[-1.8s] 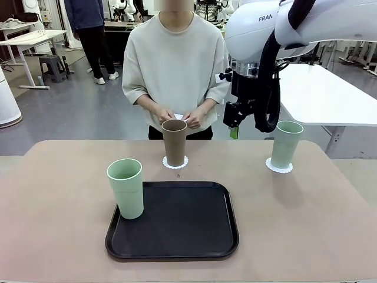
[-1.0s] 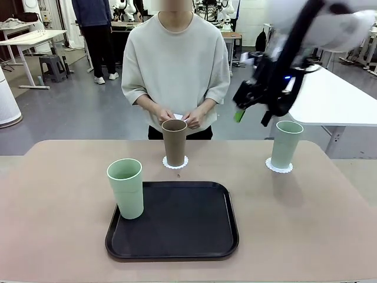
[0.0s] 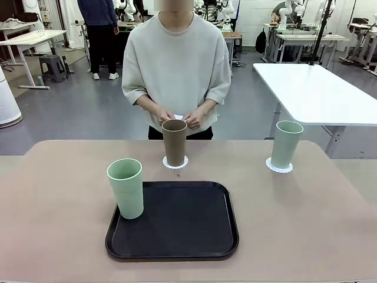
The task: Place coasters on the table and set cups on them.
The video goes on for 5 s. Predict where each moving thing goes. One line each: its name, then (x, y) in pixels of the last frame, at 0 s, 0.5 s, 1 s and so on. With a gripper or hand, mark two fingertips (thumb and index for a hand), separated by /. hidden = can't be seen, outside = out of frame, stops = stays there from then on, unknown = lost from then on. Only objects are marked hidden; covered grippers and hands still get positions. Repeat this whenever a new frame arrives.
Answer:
white scalloped paper coaster: (178, 119) (179, 120) (171, 124) (128, 143) (84, 161) (75, 165) stops
hand on the left: (174, 117)/(173, 121) (173, 118)/(171, 122) (164, 122)/(161, 125) (121, 140)/(116, 141) (78, 158)/(70, 157) (107, 148)/(102, 149) (155, 130)/(153, 135) (174, 124)/(173, 130) (174, 125)/(173, 132) (173, 126)/(173, 133) outside
hand on the right: (183, 119)/(186, 122) (184, 119)/(187, 123) (185, 119)/(188, 123) (187, 119)/(189, 123) (189, 120)/(190, 123) (184, 120)/(184, 125) (178, 121)/(178, 127) (177, 122)/(177, 130) (180, 125)/(181, 134) (182, 127)/(183, 136) outside
robot's left gripper: outside outside outside outside outside outside outside outside (29, 143)/(12, 132) (29, 145)/(12, 135) (40, 150)/(31, 137)

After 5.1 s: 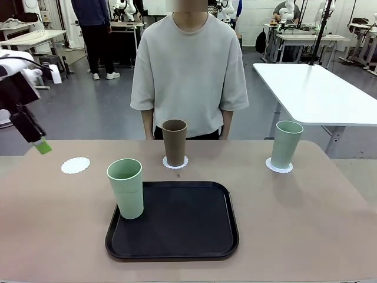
robot's left gripper: (47, 152)/(44, 138) (59, 157)/(74, 142) (74, 167)/(84, 151) (74, 173)/(84, 154) (73, 177)/(86, 156) (83, 183)/(94, 162) (89, 189)/(101, 168) (95, 196)/(107, 174) (104, 199)/(114, 177) (108, 201)/(116, 179) (109, 201)/(117, 180)

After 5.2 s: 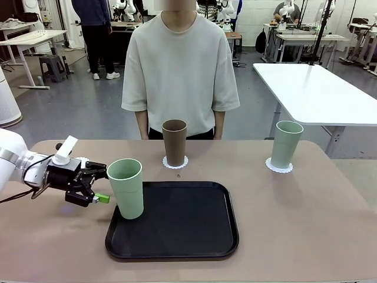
light green plastic cup: (127, 188) (127, 188) (128, 188) (129, 189) (130, 189) (122, 177) (98, 147) (75, 117) (78, 118) (66, 117) (50, 117)
robot's left gripper: (110, 200)/(119, 179) (115, 199)/(124, 179) (120, 201)/(130, 180) (125, 205)/(136, 184) (130, 204)/(140, 185) (132, 202)/(141, 183) (113, 158)/(121, 143) (79, 127)/(86, 115) (82, 128)/(88, 117) (69, 126)/(77, 115) (52, 124)/(60, 114)

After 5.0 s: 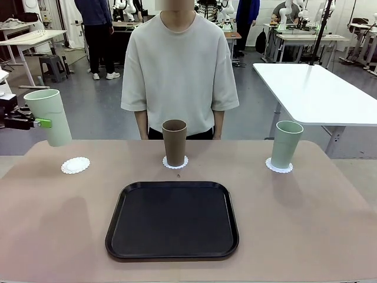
light green plastic cup: (50, 117) (49, 117) (51, 123) (57, 134) (64, 139) (68, 140) (66, 141) (65, 142) (66, 144) (68, 146) (68, 147)
robot's left gripper: (52, 124)/(60, 114) (51, 124)/(58, 115) (53, 129)/(61, 119) (59, 144)/(67, 131) (66, 146)/(72, 134) (70, 147)/(75, 136) (67, 148)/(73, 137) (66, 148)/(73, 138) (68, 150)/(74, 140) (69, 153)/(76, 143) (69, 154)/(76, 143)

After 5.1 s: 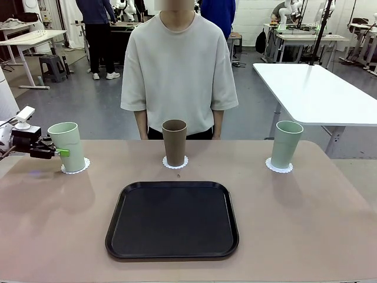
robot's left gripper: (69, 154)/(76, 143) (67, 156)/(76, 145) (67, 158)/(76, 146) (66, 163)/(75, 150) (62, 167)/(73, 154) (59, 165)/(68, 151) (43, 156)/(51, 141) (8, 127)/(8, 108) outside (16, 140)/(7, 128) (21, 141)/(12, 130)

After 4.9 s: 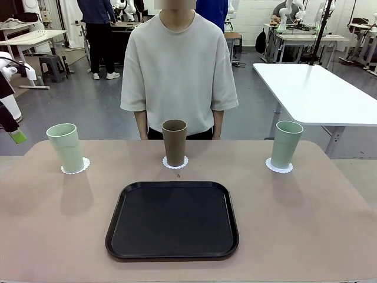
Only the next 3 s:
robot's left gripper: (22, 141)/(12, 130) (23, 139)/(13, 129) (19, 123)/(12, 138) outside outside outside outside

